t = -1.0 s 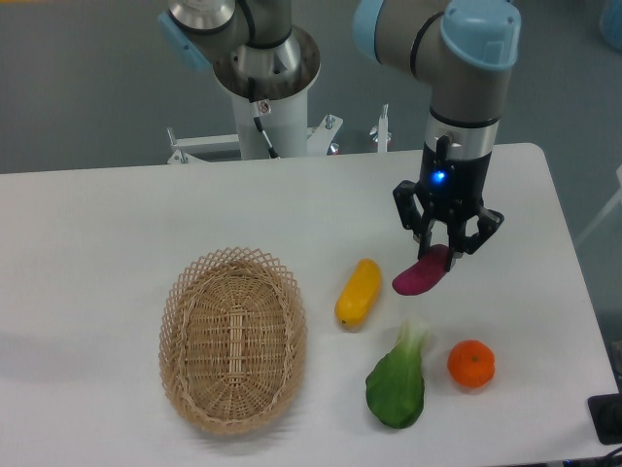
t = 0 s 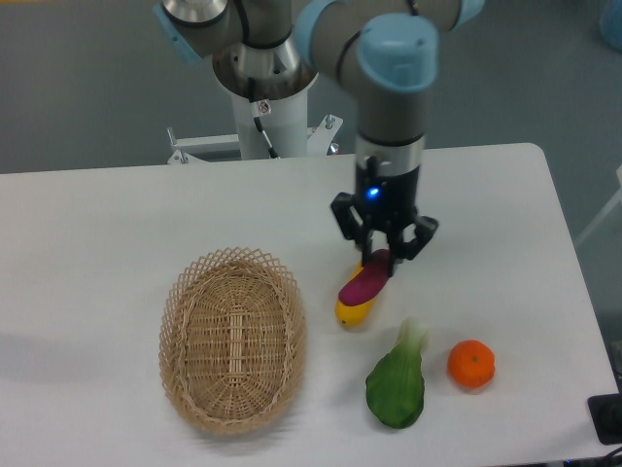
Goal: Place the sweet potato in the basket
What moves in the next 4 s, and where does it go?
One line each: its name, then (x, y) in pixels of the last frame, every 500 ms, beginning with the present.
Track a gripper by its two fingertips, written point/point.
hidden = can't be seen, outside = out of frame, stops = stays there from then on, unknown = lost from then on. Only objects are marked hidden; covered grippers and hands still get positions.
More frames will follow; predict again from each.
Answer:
purple sweet potato: (366, 277) (319, 317) (277, 348) (248, 352) (225, 346) (221, 340) (217, 333) stops
gripper: (390, 269)/(367, 261) (329, 306)/(307, 300) (297, 335)/(276, 331) (276, 342)/(256, 335) (247, 333)/(229, 323) (262, 335)/(218, 313) (268, 352)/(219, 331) (370, 305)/(313, 282) (438, 246)/(384, 215)

